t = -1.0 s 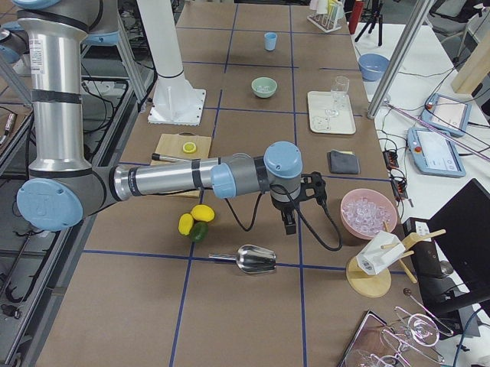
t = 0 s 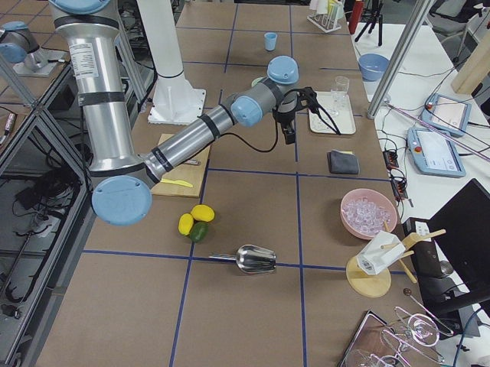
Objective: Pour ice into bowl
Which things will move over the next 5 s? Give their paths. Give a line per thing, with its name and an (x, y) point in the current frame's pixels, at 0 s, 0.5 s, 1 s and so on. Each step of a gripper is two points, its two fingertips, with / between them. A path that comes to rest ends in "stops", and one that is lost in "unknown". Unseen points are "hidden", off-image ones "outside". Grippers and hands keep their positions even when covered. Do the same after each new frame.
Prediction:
light green bowl: (264, 87) (264, 87) (264, 87) (264, 87) (264, 87) (264, 87) (265, 85) (266, 81) (268, 77) (272, 101) (277, 132)
robot's right gripper: (281, 123)/(288, 143) (271, 94)/(275, 111) (266, 77)/(267, 90) (268, 81)/(268, 93) (265, 87)/(265, 98) (264, 90)/(264, 100) (263, 92)/(264, 100) (264, 95)/(264, 96) (267, 88)/(267, 88) (281, 91)/(281, 91) (288, 133)/(288, 133)

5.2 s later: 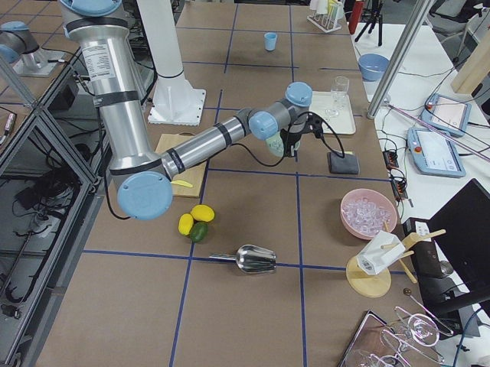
light green bowl: (279, 143) (275, 167) (274, 186) (269, 185) stops
robot's right gripper: (286, 154)/(286, 155) (273, 183)/(273, 184) (273, 198)/(273, 199) (270, 195)/(270, 196) (269, 195)/(269, 198) (273, 186)/(275, 202) (284, 204)/(289, 226) (277, 235)/(282, 262) (266, 244)/(267, 272) (263, 240)/(265, 267) (263, 237)/(265, 264)

